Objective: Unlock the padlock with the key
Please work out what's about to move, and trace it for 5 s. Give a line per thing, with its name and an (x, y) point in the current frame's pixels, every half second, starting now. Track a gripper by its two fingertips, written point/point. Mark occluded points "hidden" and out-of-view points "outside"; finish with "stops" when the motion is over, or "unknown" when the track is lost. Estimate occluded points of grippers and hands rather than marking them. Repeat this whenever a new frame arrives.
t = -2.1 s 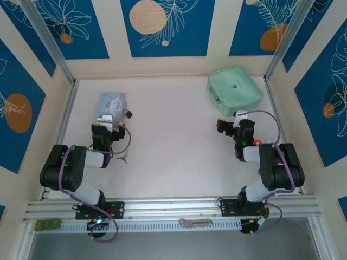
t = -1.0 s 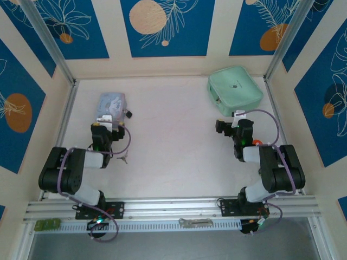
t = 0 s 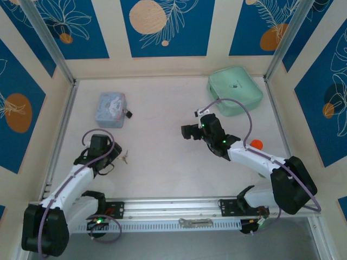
bunch of small metal keys: (124, 158) (124, 158) (124, 158) (124, 158) (132, 153) (155, 142) (167, 134) (173, 134) (174, 135) (180, 149) (182, 152)
robot's left gripper: (108, 158)/(117, 149) (128, 147)/(137, 145) (123, 152)/(131, 152) (127, 154)/(128, 154) (137, 148)/(137, 148) (153, 140)/(153, 140) (166, 132)/(166, 131) (172, 131)/(172, 131) (175, 130)/(175, 130) (173, 132)/(177, 131) (154, 136)/(163, 134)
robot's right gripper: (186, 126)/(205, 122) (183, 129)/(201, 125) (184, 130)/(202, 126) (183, 130)/(202, 127) (179, 133)/(194, 128) (167, 144)/(173, 140) (172, 134)/(175, 132) (175, 133)/(177, 131) (175, 133)/(175, 133) (179, 135)/(179, 135) (178, 141)/(181, 139)

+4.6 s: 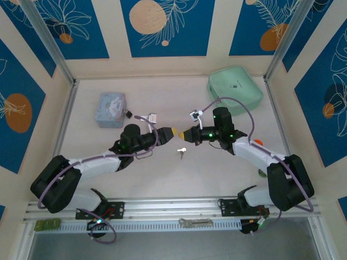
bunch of small metal keys: (182, 152) (182, 152) (182, 152) (183, 152) (185, 151) (184, 145) (183, 138) (182, 134) stops
robot's left gripper: (172, 132)/(176, 131) (148, 136)/(157, 133) (140, 140)/(150, 136) (142, 139)/(152, 135) (144, 138)/(153, 134) (157, 136)/(164, 133) (171, 139)/(175, 138) (178, 136)/(181, 136) (179, 136)/(182, 136) (180, 136)/(182, 136) (179, 136)/(179, 136)
robot's right gripper: (180, 135)/(180, 135) (176, 147)/(181, 145) (179, 148)/(188, 144) (182, 153)/(191, 149) (189, 150)/(189, 150) (183, 150)/(183, 150) (184, 136)/(184, 136) (184, 135)/(184, 135) (184, 134)/(184, 134) (184, 134)/(184, 134) (187, 131)/(193, 136)

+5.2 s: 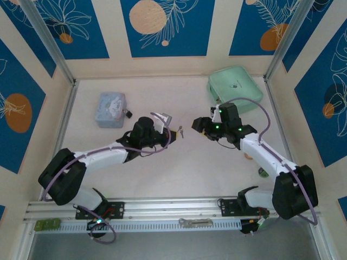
bunch of small metal keys: (181, 132) (184, 140) (183, 140) (182, 139) (179, 136) (177, 132) (174, 131) hidden hidden hidden hidden
robot's left gripper: (178, 134)/(178, 134) (181, 141)/(181, 141) (179, 144)/(179, 144) (178, 143)/(178, 143) (178, 142)/(178, 142) (166, 137)/(172, 131) (173, 134)/(175, 125) (173, 132)/(174, 125) (172, 133)/(172, 127) (171, 130)/(171, 129) (169, 126)/(169, 126)
robot's right gripper: (192, 126)/(200, 131) (188, 129)/(191, 127) (184, 134)/(186, 133) (183, 137)/(185, 137) (183, 138)/(183, 138) (182, 132)/(182, 132) (178, 132)/(178, 132) (172, 134)/(172, 134) (173, 134)/(173, 134) (173, 135)/(173, 135) (185, 128)/(191, 122)

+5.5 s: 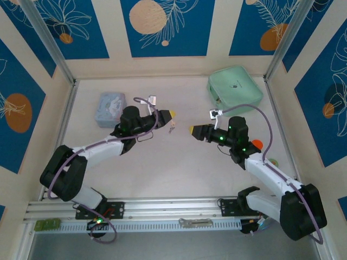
bunch of small metal keys: (172, 125) (175, 124) (178, 124) (179, 124) (180, 124) (183, 127) (187, 129) (188, 130) (189, 131) (190, 131) (193, 129)
light blue tin box: (111, 110) (111, 110) (111, 110) (111, 110) (111, 110) (111, 110) (111, 110) (120, 113) (136, 115) (147, 116) (147, 116)
small black padlock: hidden hidden (128, 114) (128, 114) (128, 114) (128, 114) (128, 114) (135, 115) (149, 120) (158, 124) (158, 125)
robot's left gripper: (174, 113)/(174, 113) (179, 111)/(179, 111) (179, 111)/(179, 111) (178, 111)/(178, 111) (177, 111)/(177, 111) (131, 94)/(143, 89) (92, 98)/(106, 88) (108, 103)/(120, 96) (137, 102)/(149, 98) (156, 98)/(167, 98) (155, 122)/(169, 121)
robot's right gripper: (190, 128)/(196, 127) (180, 124)/(182, 123) (179, 122)/(179, 122) (178, 122)/(178, 121) (178, 120)/(178, 120) (186, 124)/(186, 124) (189, 129)/(190, 129) (190, 129)/(190, 129) (190, 129)/(190, 129) (192, 130)/(192, 130) (195, 128)/(196, 128)

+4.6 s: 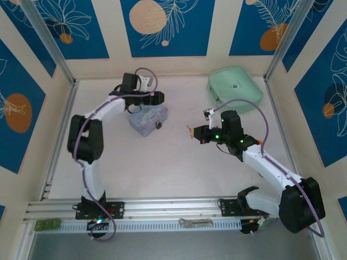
bunch of small metal keys: (190, 132) (194, 128) (195, 131) (195, 131) (195, 131) (194, 131) (194, 131) (190, 134) (182, 137) (177, 138) (176, 138)
light blue tin box: (147, 116) (147, 116) (147, 116) (145, 110) (145, 109) (146, 108) (148, 106) (152, 107) (160, 112) (165, 117) (167, 118)
small black padlock: (158, 125) (158, 125) (158, 125) hidden hidden hidden (157, 117) (161, 120) (166, 126) (167, 130) (168, 131)
robot's left gripper: (151, 99)/(164, 99) (154, 138)/(169, 136) (156, 134)/(170, 130) (152, 121)/(165, 120) (147, 130)/(158, 128) (152, 121)/(159, 119) (158, 118)/(159, 118) (161, 121)/(162, 121) (165, 124)/(166, 124) (165, 131)/(165, 130) (168, 131)/(168, 130)
robot's right gripper: (193, 131)/(193, 131) (196, 127)/(196, 127) (198, 130)/(198, 130) (198, 129)/(198, 129) (197, 130)/(197, 130) (197, 129)/(197, 129) (196, 130)/(197, 130) (193, 133)/(193, 133) (184, 139)/(184, 139) (178, 136)/(179, 136) (177, 138)/(177, 138)

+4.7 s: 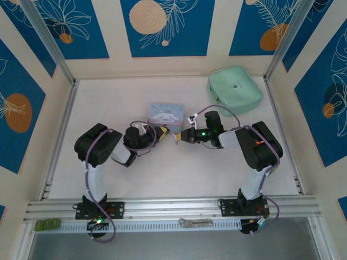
robot's left gripper: (165, 131)/(165, 130) (169, 131)/(169, 131) (169, 131)/(169, 131) (170, 132)/(170, 131) (170, 131)/(170, 131) (170, 131)/(170, 131) (169, 130)/(169, 130) (172, 130)/(172, 129) (168, 130)/(168, 130) (165, 134)/(166, 134) (159, 146)/(162, 143)

